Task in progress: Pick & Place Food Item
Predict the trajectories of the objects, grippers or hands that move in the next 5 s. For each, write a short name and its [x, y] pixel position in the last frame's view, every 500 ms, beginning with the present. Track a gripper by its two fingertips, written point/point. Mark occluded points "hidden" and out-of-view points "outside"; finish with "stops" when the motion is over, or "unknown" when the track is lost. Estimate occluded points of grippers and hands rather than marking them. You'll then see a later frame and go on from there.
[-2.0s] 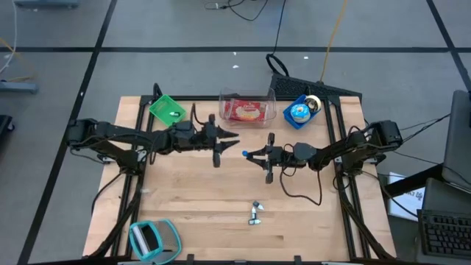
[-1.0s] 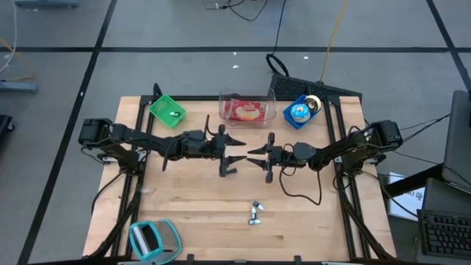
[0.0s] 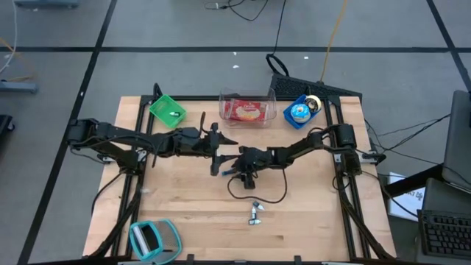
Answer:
small dark bottle with blue cap: [229, 172] [230, 172] [245, 162] [248, 158] [249, 155] [249, 153] [249, 153] [249, 153] [249, 152] [248, 152] [232, 130]
robot's left gripper: [238, 144]/[238, 156] [238, 144]/[238, 156] [238, 144]/[238, 156] [240, 140]/[241, 152] [246, 141]/[247, 153] [248, 147]/[248, 160] [256, 147]/[256, 160] [256, 147]/[256, 160] [256, 151]/[256, 156] [255, 151]/[255, 155] [238, 127]/[239, 131]
robot's right gripper: [232, 177]/[231, 167] [232, 173]/[232, 170] [245, 164]/[245, 161] [256, 149]/[257, 146] [253, 156]/[253, 153] [253, 156]/[253, 153] [253, 157]/[253, 153] [253, 157]/[253, 153] [253, 157]/[253, 153] [253, 159]/[252, 152] [254, 163]/[253, 149]

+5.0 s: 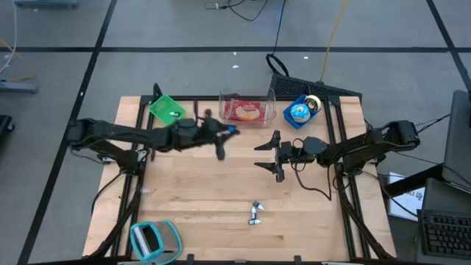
small dark bottle with blue cap: [232, 130] [197, 113] hidden hidden hidden hidden hidden hidden hidden hidden [170, 121]
robot's left gripper: [238, 127]/[239, 131] [200, 110]/[202, 112] [180, 107]/[183, 108] [167, 110]/[170, 111] [169, 116]/[172, 116] [169, 118]/[173, 118] [170, 118]/[173, 118] [168, 116]/[177, 116] [175, 111]/[183, 112] [199, 128]/[203, 136] [209, 142]/[211, 152]
robot's right gripper: [254, 163]/[253, 149] [255, 160]/[255, 147] [255, 159]/[255, 147] [255, 159]/[255, 147] [255, 159]/[255, 147] [255, 159]/[255, 147] [255, 159]/[255, 147] [255, 159]/[255, 147] [255, 160]/[255, 147] [260, 185]/[259, 172] [262, 208]/[261, 197]

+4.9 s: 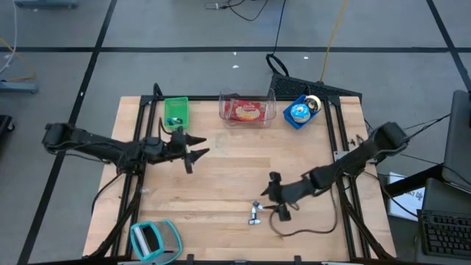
small bottle with white cap: [258, 205] hidden hidden hidden [259, 201] hidden hidden hidden [231, 174] stops
robot's left gripper: [207, 140]/[210, 150] [214, 149]/[216, 159] [215, 154]/[216, 164] [215, 155]/[216, 165] [215, 155]/[216, 165] [215, 155]/[216, 166] [215, 155]/[216, 166] [215, 155]/[216, 166] [219, 160]/[219, 171] [237, 168]/[236, 180] [242, 168]/[242, 181]
robot's right gripper: [263, 206]/[261, 195] [257, 214]/[257, 203] [251, 206]/[252, 197] [252, 198]/[254, 191] [256, 198]/[258, 190] [254, 197]/[255, 190] [252, 196]/[254, 190] [254, 195]/[255, 192] [232, 183]/[232, 180] [229, 172]/[230, 168] [230, 174]/[231, 170]

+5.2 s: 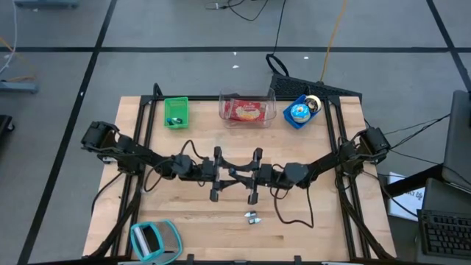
small bottle with white cap: [232, 172] [231, 172] [231, 173] [231, 173] [230, 174] [233, 180] [244, 180] [250, 171] [250, 167] [249, 165] [248, 163]
robot's left gripper: [242, 168]/[242, 180] [242, 172]/[242, 173] [242, 172]/[242, 175] [242, 170]/[241, 180] [242, 170]/[241, 179] [242, 173]/[241, 180] [242, 174]/[242, 180] [243, 166]/[244, 171] [242, 158]/[245, 166] [251, 159]/[255, 169] [253, 156]/[257, 163]
robot's right gripper: [230, 174]/[230, 170] [229, 176]/[230, 172] [229, 177]/[230, 173] [229, 179]/[230, 174] [229, 182]/[230, 178] [231, 188]/[231, 183] [241, 183]/[241, 179] [249, 170]/[249, 167] [246, 166]/[247, 162] stops

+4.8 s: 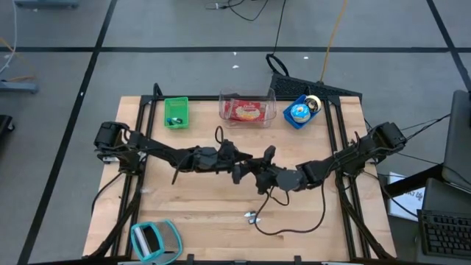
small bottle with white cap: [249, 163] [248, 163] [252, 155] [226, 128] [189, 113] hidden hidden hidden [183, 121] stops
robot's left gripper: [253, 156]/[257, 165] [255, 159]/[256, 162] [255, 153]/[256, 155] [229, 127]/[231, 129] [191, 112]/[193, 112] [181, 111]/[184, 111] [179, 114]/[185, 114] [195, 113]/[202, 116] [205, 130]/[209, 137] stops
robot's right gripper: [245, 164]/[246, 161] [246, 165]/[246, 161] [253, 167]/[259, 154] [270, 166]/[277, 153] [269, 153]/[275, 140] [263, 143]/[269, 131] [263, 142]/[270, 130] [263, 147]/[268, 134] [261, 194]/[258, 181] [253, 215]/[249, 202] [257, 226]/[253, 212]

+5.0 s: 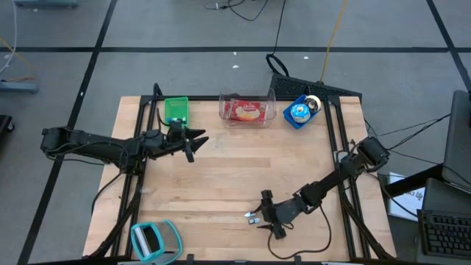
small bottle with white cap: [255, 221] [255, 221] [255, 222] [254, 221] [252, 209] [247, 180] [245, 162] [245, 160] [245, 160] [245, 157] [244, 152]
robot's left gripper: [206, 131]/[209, 137] [206, 131]/[209, 137] [206, 131]/[209, 137] [206, 131]/[209, 137] [206, 131]/[209, 137] [214, 143]/[216, 147] [231, 155]/[233, 159] [246, 157]/[249, 161] [248, 157]/[251, 162] [249, 158]/[250, 160] [247, 147]/[248, 149]
robot's right gripper: [257, 226]/[253, 212] [260, 225]/[257, 213] [258, 229]/[255, 218] [255, 224]/[253, 218] [254, 215]/[253, 212] [248, 179]/[248, 176] [244, 161]/[244, 159] [244, 161]/[244, 158] [242, 160]/[242, 157] [242, 161]/[242, 156] [247, 161]/[250, 153]

